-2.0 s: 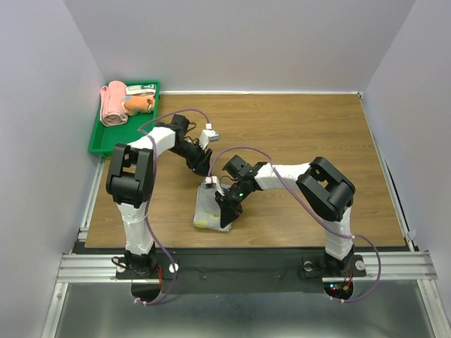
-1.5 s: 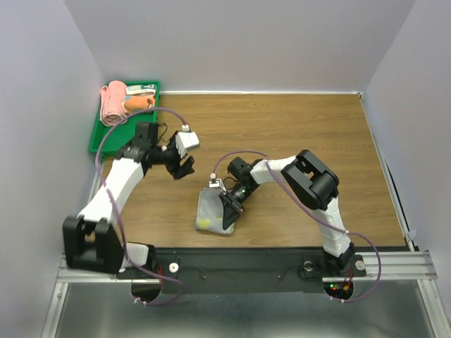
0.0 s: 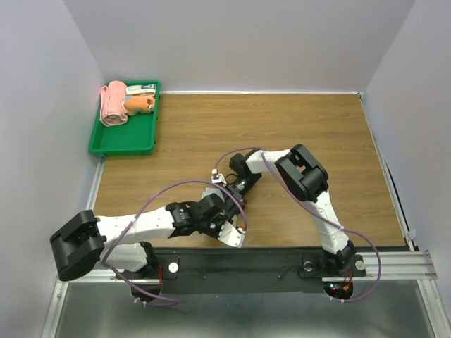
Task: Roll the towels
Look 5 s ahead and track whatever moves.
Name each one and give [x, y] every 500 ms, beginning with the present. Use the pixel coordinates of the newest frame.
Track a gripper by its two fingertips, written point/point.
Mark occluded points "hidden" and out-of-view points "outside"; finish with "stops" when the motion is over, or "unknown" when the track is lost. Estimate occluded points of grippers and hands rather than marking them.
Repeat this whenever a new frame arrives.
grey towel: [217, 206] [218, 209] [217, 208] [212, 205] [212, 204] [211, 204] [210, 204] [209, 204] [209, 205] [209, 206] [206, 209]
robot's left gripper: [221, 223]/[220, 226] [224, 219]/[223, 223] [223, 213]/[222, 215] [219, 210]/[218, 212] [218, 209]/[218, 211] [218, 209]/[217, 210] [218, 208]/[218, 210] [215, 201]/[215, 206] [204, 190]/[204, 193] stops
robot's right gripper: [227, 221]/[229, 221] [252, 185]/[258, 177] [262, 194]/[268, 178] [238, 203]/[243, 186] [232, 210]/[232, 189] [232, 221]/[228, 199] [225, 216]/[223, 202] [224, 215]/[223, 209] [225, 216]/[224, 211] [225, 219]/[224, 214] [217, 225]/[217, 222]

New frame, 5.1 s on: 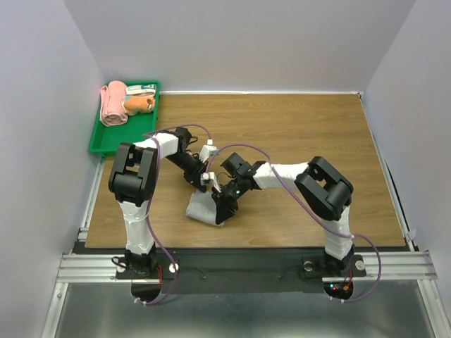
grey towel: [206, 209] [206, 218] [204, 218] [204, 218] [204, 218] [208, 216] [209, 215] [210, 213] hidden [213, 210] [213, 208]
robot's left gripper: [206, 190]/[206, 191] [206, 186]/[209, 189] [187, 165]/[192, 170] [204, 193]/[200, 218] [206, 215]/[200, 232] [209, 220]/[208, 225] [212, 216]/[211, 220] [214, 213]/[214, 217] [213, 201]/[211, 223] [215, 205]/[210, 225] [216, 207]/[216, 209]
robot's right gripper: [217, 224]/[217, 221] [220, 227]/[220, 226] [219, 226]/[220, 226] [218, 225]/[219, 225] [218, 224]/[219, 225] [224, 222]/[228, 223] [225, 216]/[230, 218] [224, 215]/[229, 217] [225, 216]/[226, 216] stops

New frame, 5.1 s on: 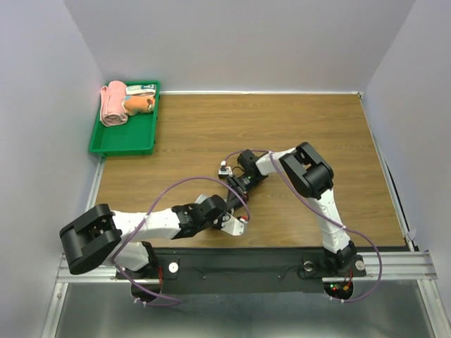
grey towel: [214, 207] hidden hidden hidden hidden hidden hidden [135, 120] stops
robot's left gripper: [216, 207]/[216, 208] [203, 194]/[203, 198] [147, 120]/[148, 125] [143, 104]/[144, 108] [139, 117]/[139, 121] [141, 118]/[141, 121] [142, 113]/[141, 124] [140, 116]/[139, 135] [124, 90]/[132, 112] [173, 90]/[193, 106] [183, 143]/[202, 154]
robot's right gripper: [224, 211]/[226, 214] [249, 170]/[256, 178] [251, 171]/[260, 177] [251, 173]/[260, 179] [251, 173]/[260, 180] [251, 173]/[259, 180] [251, 173]/[259, 181] [251, 173]/[259, 181] [258, 165]/[268, 168] [284, 152]/[298, 151] [288, 179]/[305, 179]

